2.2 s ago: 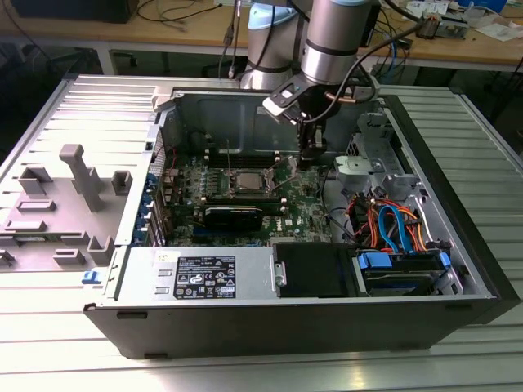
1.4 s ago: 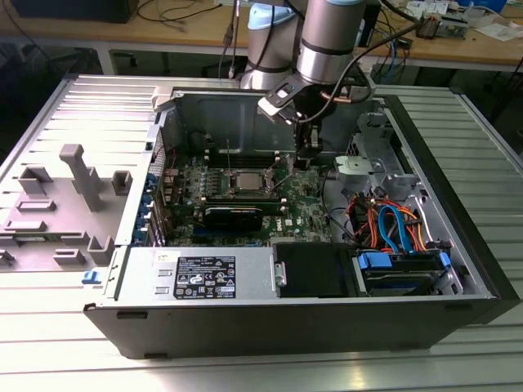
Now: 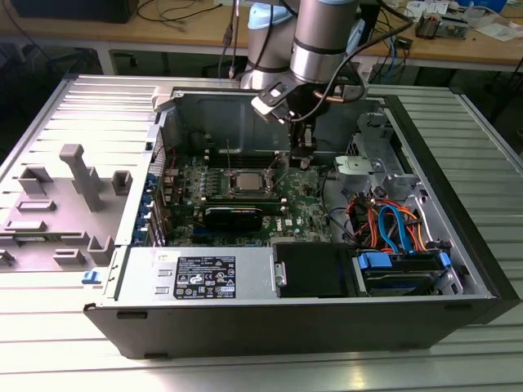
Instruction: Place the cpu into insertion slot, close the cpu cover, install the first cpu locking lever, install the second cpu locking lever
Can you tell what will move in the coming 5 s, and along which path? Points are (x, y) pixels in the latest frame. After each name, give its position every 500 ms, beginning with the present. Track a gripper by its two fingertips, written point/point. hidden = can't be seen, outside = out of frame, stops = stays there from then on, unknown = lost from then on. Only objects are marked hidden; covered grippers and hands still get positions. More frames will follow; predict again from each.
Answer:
metal CPU socket cover: (279, 171) (277, 170) (276, 170) (275, 170) (273, 169) (272, 169) (269, 170) (263, 172) (257, 174) (253, 175) (252, 177)
gripper: (294, 165)/(294, 165) (291, 165)/(291, 165) (289, 165)/(289, 165) (288, 165)/(288, 165) (286, 165)/(286, 165) (283, 165)/(283, 165) (281, 166)/(281, 165) (279, 166)/(279, 165) (278, 166)/(278, 166) (275, 166)/(275, 166) (273, 166)/(273, 166)

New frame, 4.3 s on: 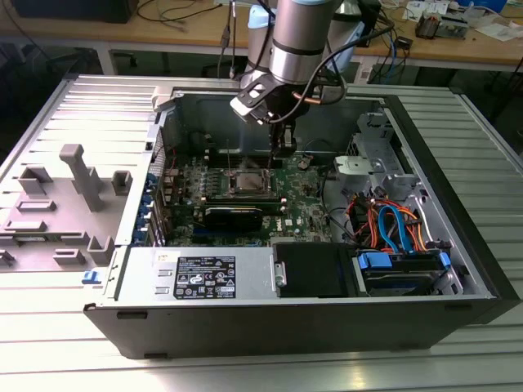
gripper: (277, 166)/(277, 166) (274, 166)/(274, 166) (271, 167)/(271, 166) (268, 167)/(268, 167) (263, 168)/(262, 168) (259, 170)/(259, 169) (252, 170)/(252, 169) (245, 170)/(245, 170) (242, 171)/(242, 171) (238, 173)/(238, 173) (237, 176)/(237, 176)

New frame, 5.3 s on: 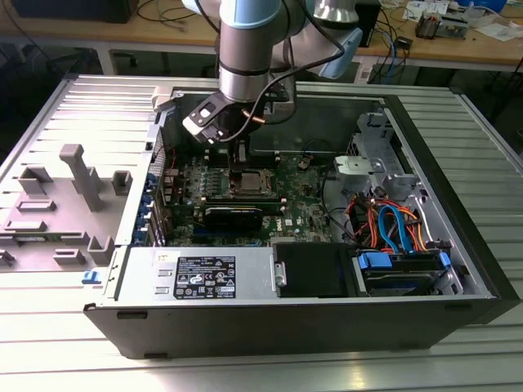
gripper: (236, 177)/(236, 177) (236, 178)/(236, 178) (236, 178)/(236, 178) (239, 177)/(239, 176) (245, 177)/(245, 176) (246, 177)/(246, 176) (246, 177)/(246, 176) (246, 177)/(246, 176) (246, 174)/(246, 173) (246, 170)/(246, 169) (247, 169)/(247, 169)

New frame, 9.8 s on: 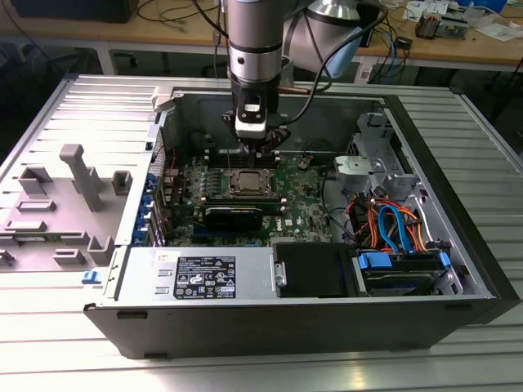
gripper: (256, 164)/(255, 163) (256, 164)/(255, 164) (254, 164)/(254, 164) (254, 164)/(254, 164) (251, 164)/(251, 164) (251, 163)/(250, 163) (251, 158)/(251, 158) (250, 157)/(250, 157) (246, 157)/(245, 157) (244, 153)/(244, 153) (237, 153)/(236, 153)

